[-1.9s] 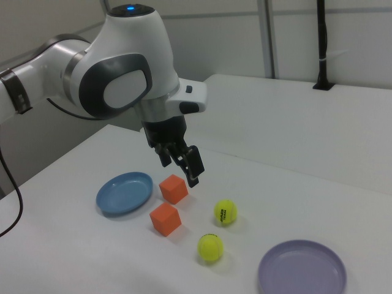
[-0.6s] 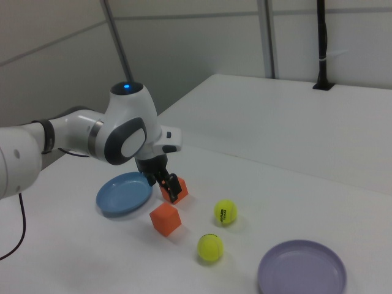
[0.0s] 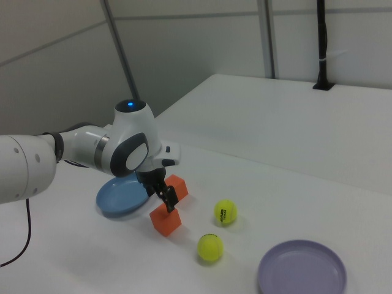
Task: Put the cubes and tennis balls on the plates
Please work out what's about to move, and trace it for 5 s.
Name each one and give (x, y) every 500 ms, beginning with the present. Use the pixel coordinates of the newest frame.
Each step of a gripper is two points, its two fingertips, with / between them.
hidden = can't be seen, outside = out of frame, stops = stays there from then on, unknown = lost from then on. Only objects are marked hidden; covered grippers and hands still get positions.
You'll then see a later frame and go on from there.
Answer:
orange cube: (165, 219) (165, 219) (165, 219) (163, 217) (153, 207) (136, 191) (119, 176) (121, 183) (124, 189) stops
gripper: (171, 210)/(153, 195) (171, 218)/(153, 203) (171, 222)/(154, 208) (169, 223)/(152, 210) (165, 202)/(153, 193) (134, 169)/(123, 161) (123, 180)/(112, 173) (120, 187)/(110, 179) (123, 182)/(108, 170) (154, 164)/(140, 150) (168, 173)/(154, 158)

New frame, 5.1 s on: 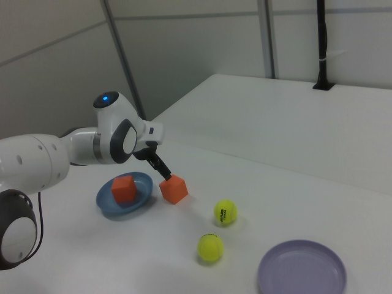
orange cube: (173, 189) (173, 189) (173, 189) (173, 189) (148, 155) (132, 149) (122, 163) (118, 172) (119, 176) stops
gripper: (169, 177)/(154, 162) (178, 183)/(164, 169) (181, 190)/(166, 176) (181, 196)/(167, 183) (168, 157)/(158, 149) (122, 153)/(111, 145) (123, 167)/(112, 159) (125, 177)/(114, 169) (123, 161)/(106, 150) (156, 173)/(141, 159) (201, 227)/(182, 207)

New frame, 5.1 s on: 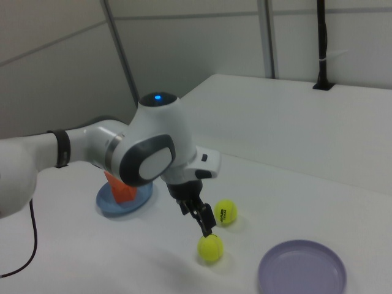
yellow tennis ball: (210, 247) (212, 246) (214, 245) (216, 243) (248, 254) (280, 265) (288, 267) stops
yellow tennis ball with black logo: (225, 211) (225, 211) (225, 211) (225, 211) hidden hidden hidden hidden (225, 211) (225, 211) (245, 204)
gripper: (207, 234)/(188, 214) (219, 257)/(200, 237) (221, 261)/(202, 243) (225, 255)/(211, 241) (283, 258)/(267, 238) (295, 278)/(278, 256) (286, 261)/(264, 236) (242, 211)/(222, 191) (226, 208)/(207, 190) (232, 220)/(213, 202) (232, 217)/(219, 204)

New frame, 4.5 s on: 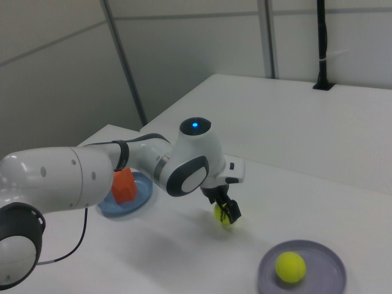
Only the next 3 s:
yellow tennis ball: (290, 267) (290, 267) (290, 267) (290, 267) (285, 268) (280, 268) (276, 267)
yellow tennis ball with black logo: (225, 211) (247, 204) (268, 196) (311, 249) (325, 264) (326, 269) (324, 271)
gripper: (233, 221)/(214, 203) (232, 215)/(219, 203) (272, 206)/(258, 189) (315, 259)/(301, 238) (323, 275)/(305, 248) (284, 229)/(263, 202) (208, 180)/(187, 160)

